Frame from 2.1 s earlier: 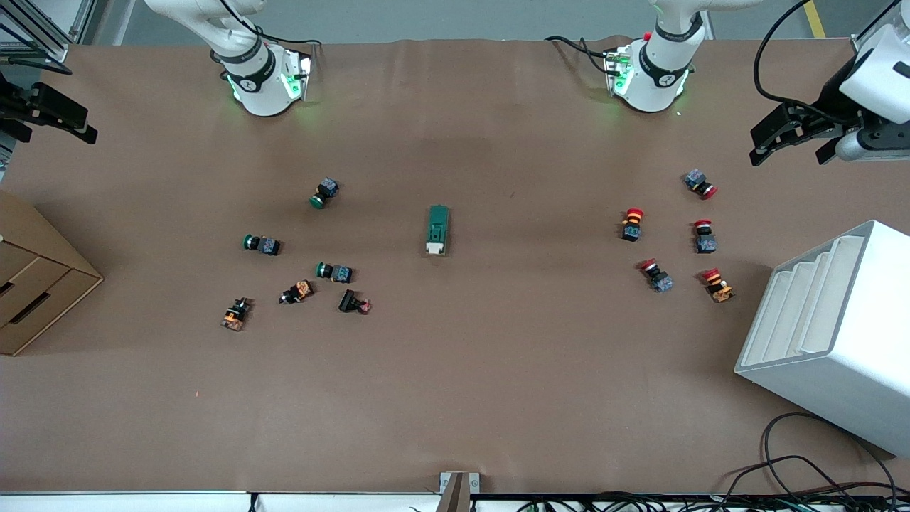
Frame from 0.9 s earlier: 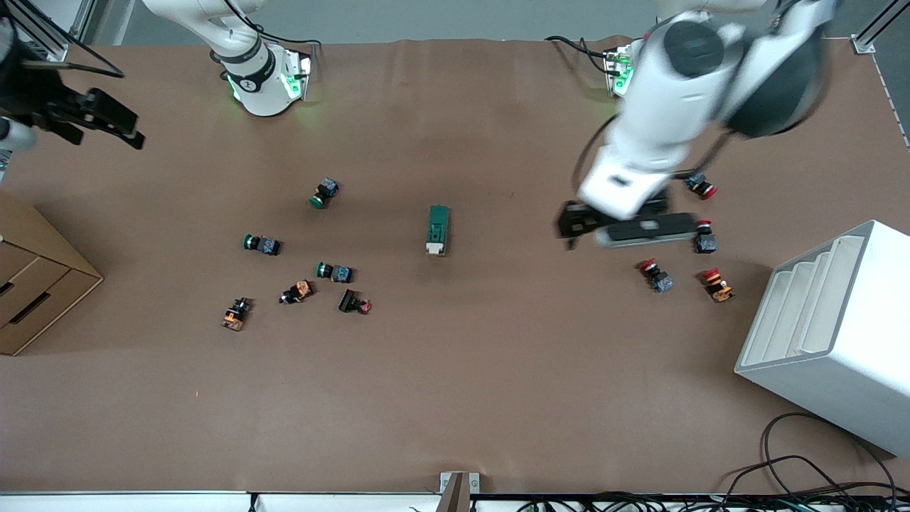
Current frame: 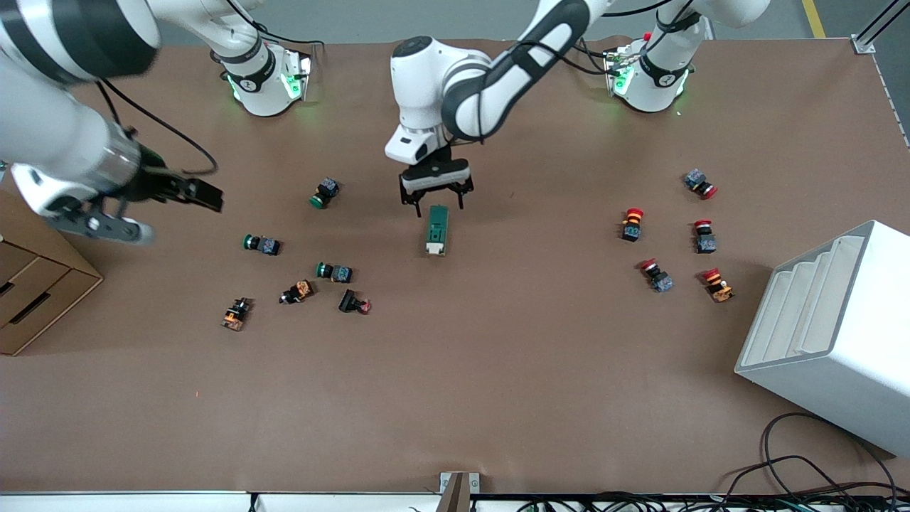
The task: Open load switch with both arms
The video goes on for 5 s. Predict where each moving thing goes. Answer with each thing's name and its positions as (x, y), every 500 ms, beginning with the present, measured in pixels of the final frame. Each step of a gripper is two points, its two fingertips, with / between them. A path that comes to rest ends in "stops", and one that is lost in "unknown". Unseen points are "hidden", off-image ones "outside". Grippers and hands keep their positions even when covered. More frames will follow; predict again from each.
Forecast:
robot's left gripper: (420, 214)/(458, 206) (421, 210)/(456, 205) (422, 205)/(456, 206) (424, 213)/(457, 216) (424, 213)/(458, 215) (425, 213)/(458, 215) (427, 217)/(460, 219) stops
robot's right gripper: (170, 199)/(221, 208) (256, 217)/(296, 242) (338, 216)/(362, 252) (392, 215)/(403, 252) (420, 222)/(428, 257) (425, 218)/(433, 253) (427, 199)/(436, 235) (427, 184)/(438, 219) (424, 175)/(436, 210) (424, 178)/(435, 213) (418, 190)/(434, 223)

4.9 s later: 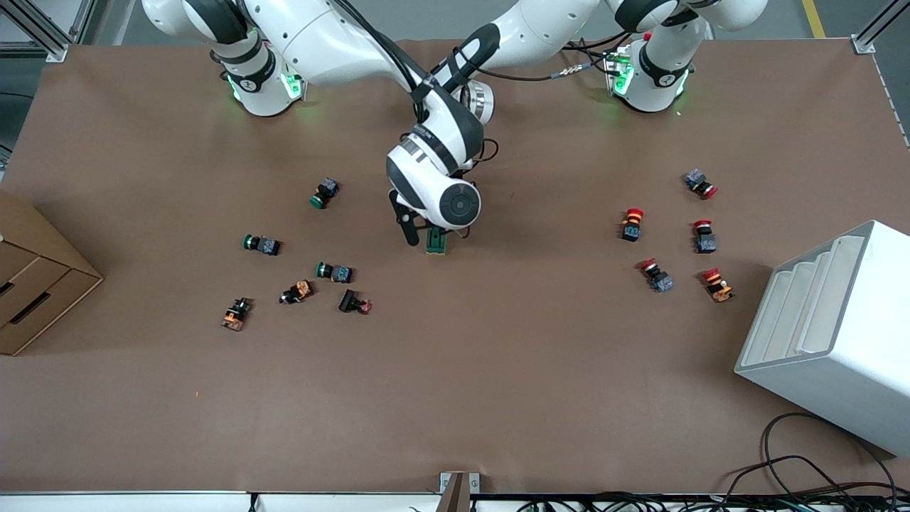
robot's left gripper: (430, 222)/(464, 224) (430, 224)/(465, 225) (429, 226)/(463, 225) (407, 219)/(444, 214) (425, 247)/(466, 233) (511, 287)/(553, 264) (613, 302)/(661, 276) (706, 270)/(763, 254) (814, 192)/(883, 188) (822, 174)/(892, 174) (768, 154)/(834, 159)
robot's right gripper: (422, 182)/(436, 216) (370, 229)/(398, 258) (260, 267)/(304, 281) (144, 278)/(194, 276) (101, 262)/(154, 259) (105, 255)/(157, 252) (104, 256)/(157, 252) (79, 226)/(137, 222) (73, 193)/(132, 190) (39, 158)/(102, 157) (45, 156)/(106, 154)

